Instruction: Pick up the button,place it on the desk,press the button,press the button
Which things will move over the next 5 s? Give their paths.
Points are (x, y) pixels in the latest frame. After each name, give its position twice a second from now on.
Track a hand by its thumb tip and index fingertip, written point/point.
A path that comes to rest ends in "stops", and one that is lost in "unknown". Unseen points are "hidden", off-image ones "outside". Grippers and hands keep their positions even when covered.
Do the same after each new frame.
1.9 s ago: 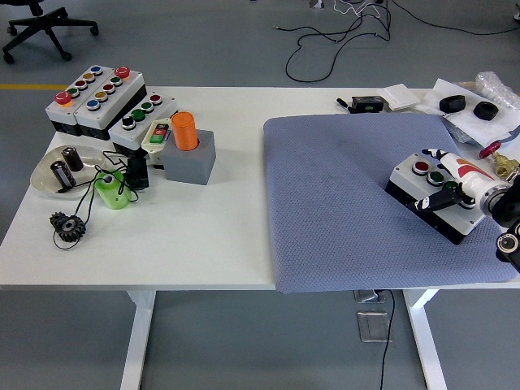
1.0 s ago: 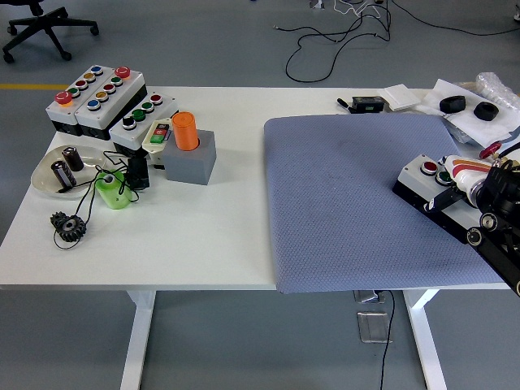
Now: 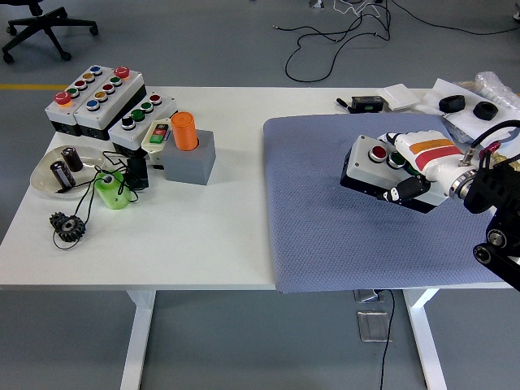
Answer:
white and black four-button control box: (396, 174) (370, 211) (378, 216) (387, 221) (394, 223) stops
white and black robot hand: (379, 197)/(378, 138) (363, 237)/(337, 182) (371, 241)/(347, 187) (379, 247)/(354, 194) (384, 248)/(356, 194) (388, 247)/(359, 193) (387, 220)/(363, 159) (408, 212)/(378, 170) (413, 217)/(385, 192) (413, 220)/(389, 203) (411, 222)/(391, 207)

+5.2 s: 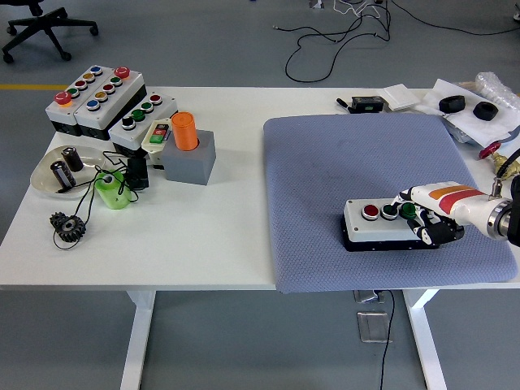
white and black robot hand: (410, 223)/(392, 208) (409, 214)/(384, 197) (398, 221)/(374, 205) (397, 224)/(375, 209) (397, 209)/(374, 189) (398, 164)/(385, 130) (421, 123)/(415, 86) (469, 104)/(435, 81) (501, 102)/(479, 81) (518, 106)/(516, 86) (518, 113)/(518, 92)

